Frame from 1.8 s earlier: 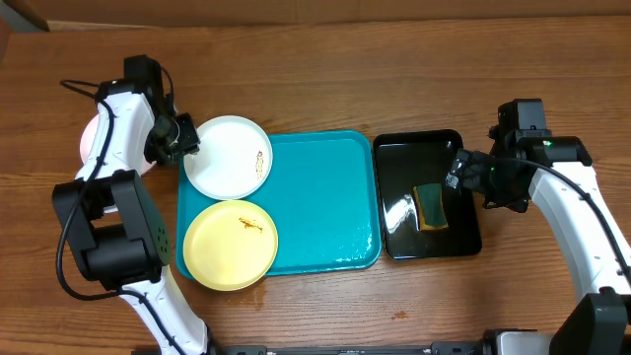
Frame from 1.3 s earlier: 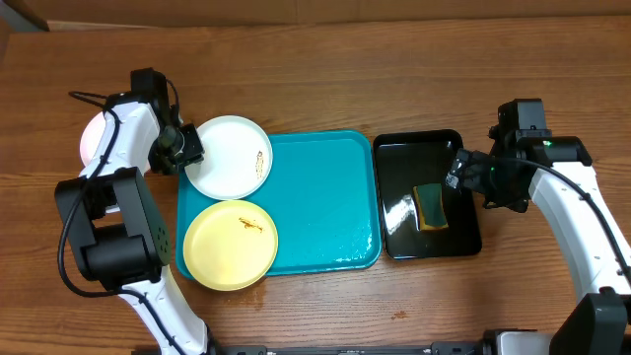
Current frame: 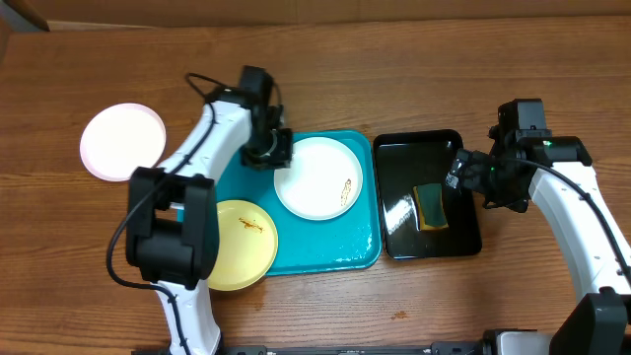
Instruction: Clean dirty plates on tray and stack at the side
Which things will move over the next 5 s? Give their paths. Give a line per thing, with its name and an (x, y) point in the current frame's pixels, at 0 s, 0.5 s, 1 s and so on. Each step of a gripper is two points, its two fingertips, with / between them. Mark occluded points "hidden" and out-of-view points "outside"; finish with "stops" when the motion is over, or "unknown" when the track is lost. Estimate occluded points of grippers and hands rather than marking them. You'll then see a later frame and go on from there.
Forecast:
white plate: (317, 178) (317, 178) (317, 178) (317, 177) (317, 182) (320, 184) (328, 183) stops
robot's left gripper: (284, 166)/(292, 165) (296, 179)/(299, 179) (271, 172)/(285, 171) (276, 171)/(282, 170) (271, 193)/(285, 192) (275, 185)/(285, 184) (283, 185)/(286, 185) (286, 185)/(290, 185) stops
robot's right gripper: (449, 180)/(495, 196) (449, 180)/(495, 196) (449, 180)/(495, 196) (449, 180)/(495, 196) (449, 180)/(495, 196) (449, 179)/(495, 195) (433, 177)/(470, 192) (413, 193)/(449, 197) (412, 198)/(443, 201) stops

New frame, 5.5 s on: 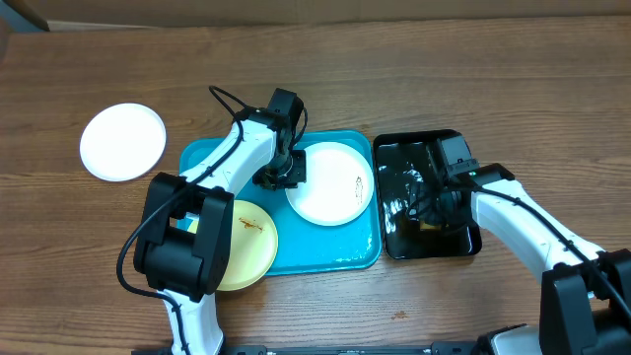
green and yellow sponge: (431, 210) hidden (429, 213) (430, 199) (430, 195) (429, 196) (405, 187) (362, 168) hidden hidden hidden
robot's right gripper: (415, 210)/(451, 213) (422, 226)/(452, 228) (417, 206)/(446, 208) (434, 199)/(435, 199) (433, 191)/(434, 191) (433, 191)/(434, 191) (406, 182)/(407, 182) (347, 173)/(348, 173) (347, 172)/(353, 171) (346, 179)/(365, 177) (352, 187)/(358, 186)

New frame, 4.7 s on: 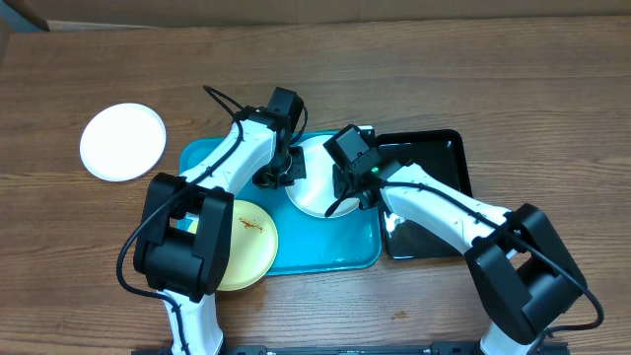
white plate: (328, 177) (328, 177) (325, 173) (322, 173) (318, 173) (315, 175) (316, 180) stops
green and yellow sponge: hidden hidden hidden hidden (335, 148) (328, 136) (348, 118) (355, 139) (346, 152) (346, 165) (383, 181)
robot's left gripper: (286, 182)/(286, 182) (286, 182)/(286, 182) (283, 182)/(283, 182) (280, 183)/(280, 183) (277, 183)/(277, 183) (273, 183)/(273, 183) stops
robot's right gripper: (347, 180)/(361, 178) (356, 187)/(357, 187) (354, 179)/(355, 179) (354, 164)/(354, 164) (346, 158)/(346, 157) (332, 154)/(332, 153) (364, 132)/(364, 132) (331, 169)/(331, 169) (328, 182)/(329, 182) (343, 163)/(344, 163) (394, 167)/(395, 167)

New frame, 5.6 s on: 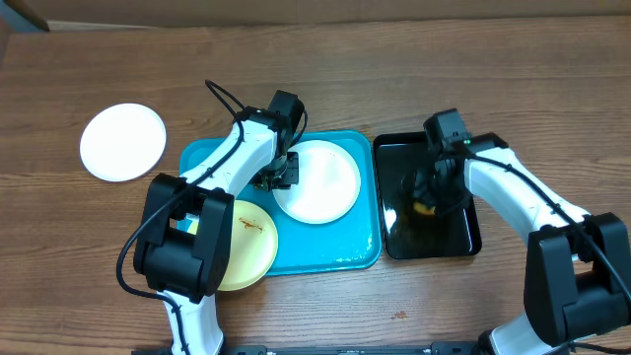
green and yellow sponge: (426, 200) (427, 203) (429, 203) (426, 200) (421, 195) (421, 198) (420, 193) (371, 161) (324, 175) (344, 145) (382, 166)
robot's left gripper: (268, 185)/(279, 185) (268, 185)/(279, 184) (269, 184)/(278, 184) (269, 184)/(279, 184) (269, 184)/(279, 184) (269, 184)/(279, 184) (269, 184)/(279, 184) (269, 184)/(279, 184) (269, 184)/(279, 184) (274, 184)/(274, 184) (276, 175)/(276, 175)
robot's right gripper: (423, 199)/(435, 201) (410, 181)/(446, 187) (417, 185)/(440, 189) (418, 196)/(439, 200) (402, 177)/(432, 183) (414, 184)/(427, 187) (424, 187)/(428, 188) (361, 158)/(365, 159) (321, 171)/(322, 171) (342, 139)/(342, 139) (398, 170)/(398, 171)

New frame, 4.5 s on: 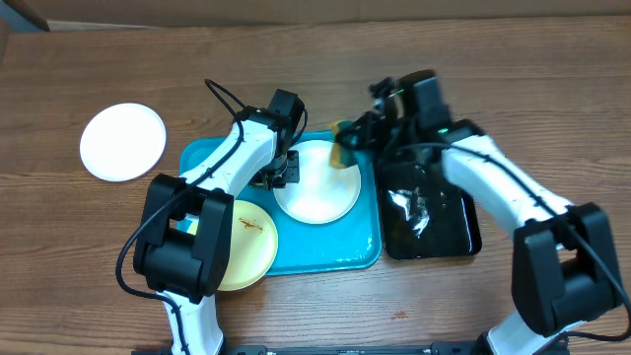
white plate: (317, 181) (316, 173) (316, 164) (316, 156) (317, 147) (339, 137) (361, 127) (384, 117) (398, 116) (412, 115) (414, 102)
green and yellow sponge: (344, 145) (382, 166) (419, 188) (435, 195) (440, 194) (441, 204) (442, 213) (444, 223) stops
robot's left gripper: (274, 184)/(274, 184) (276, 175)/(276, 175) (273, 157)/(273, 157) (274, 145)/(274, 145) (275, 139)/(275, 139) (281, 124)/(281, 124) (320, 119)/(320, 119) (341, 106)/(341, 106) (359, 100)/(359, 100) (380, 101)/(380, 101) (379, 90)/(379, 90)
robot's right gripper: (342, 139)/(342, 139) (398, 170)/(398, 171) (429, 186)/(430, 186) (432, 187)/(432, 187) (439, 184)/(440, 184) (444, 182)/(445, 182) (444, 196)/(445, 196) (441, 214)/(446, 216) (429, 211)/(459, 220) (422, 209)/(466, 222) (422, 209)/(466, 222)

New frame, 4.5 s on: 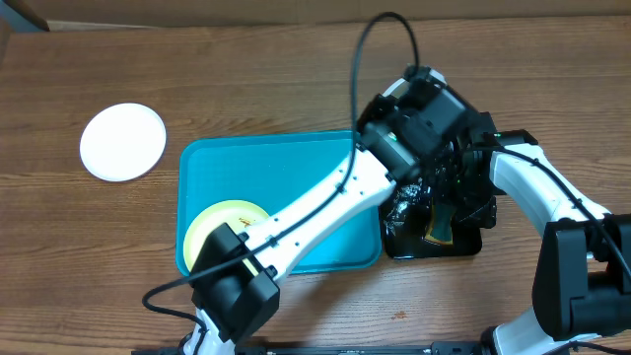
white plate: (412, 115) (414, 102) (416, 88) (411, 94) (381, 102) (219, 96) (115, 104) (104, 128) (113, 136) (117, 138) (120, 140)
robot's left gripper: (380, 101)/(380, 101) (379, 90)/(379, 90) (387, 83)/(387, 83) (390, 84)/(390, 84) (335, 73)/(335, 73) (192, 77)/(192, 77) (43, 132)/(43, 132) (62, 151)/(62, 151) (74, 158)/(76, 154) (109, 166)/(122, 144) (181, 170)/(193, 162)
robot's right gripper: (422, 209)/(466, 222) (422, 209)/(466, 222) (422, 208)/(466, 221) (421, 204)/(464, 216) (453, 164)/(498, 183) (606, 158)/outside (625, 163)/outside stops

